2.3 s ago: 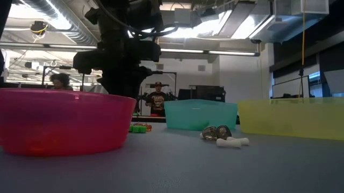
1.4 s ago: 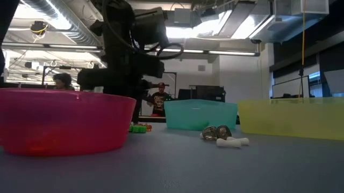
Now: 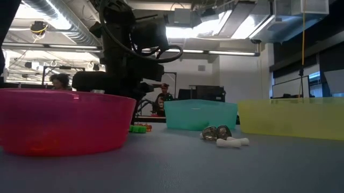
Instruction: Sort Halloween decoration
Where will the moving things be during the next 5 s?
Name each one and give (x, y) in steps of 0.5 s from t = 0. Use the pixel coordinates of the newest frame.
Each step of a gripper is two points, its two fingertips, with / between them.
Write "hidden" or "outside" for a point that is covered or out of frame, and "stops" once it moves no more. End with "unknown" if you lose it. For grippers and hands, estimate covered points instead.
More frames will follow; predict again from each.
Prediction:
purple toy spider: hidden hidden hidden hidden hidden hidden (69, 60) (46, 57) hidden hidden hidden
robot's left gripper: (130, 131)/(126, 132) (129, 131)/(128, 132) (132, 118)/(132, 118) (127, 112)/(127, 112) (124, 95)/(124, 95) (120, 76)/(120, 76) (71, 55)/(71, 55) (51, 54)/(51, 54) (53, 54)/(53, 54) (58, 56)/(51, 53) (68, 56)/(61, 52)

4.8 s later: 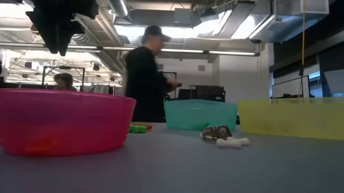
robot's left gripper: (63, 56)/(55, 53) (72, 55)/(66, 52) (73, 55)/(66, 52) (74, 55)/(67, 52) (74, 55)/(67, 52) (76, 55)/(70, 51) stops
robot's right gripper: outside (282, 36)/(284, 46) (204, 54)/(224, 66) (207, 97)/(229, 101) (205, 122)/(228, 122) (210, 138)/(229, 135) (213, 138)/(223, 137) (214, 138)/(222, 137) (215, 111)/(221, 111) (237, 67)/(240, 65) (260, 75)/(261, 72)

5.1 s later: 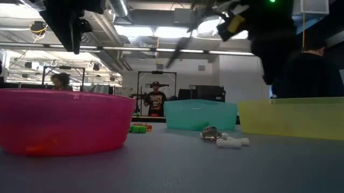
robot's left gripper: (77, 54)/(71, 51) (92, 49)/(87, 44) (110, 35)/(103, 28) (115, 71)/(107, 65) (123, 78)/(116, 73) (125, 75)/(119, 69) stops
robot's right gripper: (269, 78)/(269, 75) (275, 82)/(275, 78) (276, 84)/(276, 77) (277, 62)/(278, 59) (266, 8)/(258, 25) (241, 94)/(232, 91) (237, 116)/(226, 113) (251, 139)/(238, 133) (247, 139)/(235, 132) (244, 137)/(237, 134) (242, 136)/(239, 134)

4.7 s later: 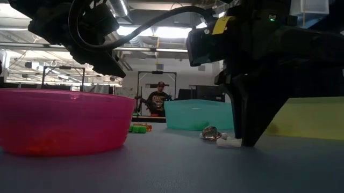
white toy bone: (238, 141) (238, 141) (238, 141) (275, 98) (312, 55) hidden hidden hidden hidden hidden hidden
robot's right gripper: (243, 137)/(238, 134) (242, 136)/(239, 135) (241, 135)/(240, 135) (240, 123)/(238, 123) (285, 56)/(281, 57) outside outside outside outside (228, 1)/(227, 23) (212, 71)/(214, 79)

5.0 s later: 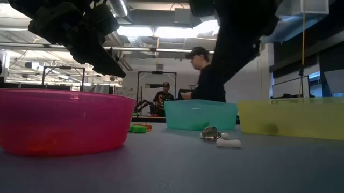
robot's right gripper: (212, 71)/(214, 79) (225, 107)/(225, 110) (227, 142)/(224, 139) (236, 146)/(232, 144) (237, 147)/(235, 145) (239, 148)/(236, 146) (239, 148)/(236, 147) (238, 147)/(237, 147) (241, 114)/(241, 115) (314, 47)/(313, 49) outside

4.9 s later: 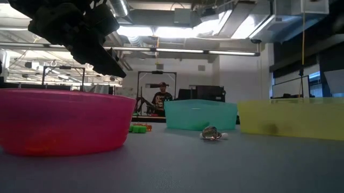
robot's left gripper: (126, 75)/(119, 69) (126, 75)/(119, 69) (127, 75)/(121, 70) (145, 29)/(139, 17) (164, 39)/(160, 30) (145, 114)/(139, 114) (137, 121)/(132, 123) (137, 131)/(133, 134) (137, 135)/(133, 138) (135, 136)/(133, 138) (137, 127)/(135, 128)

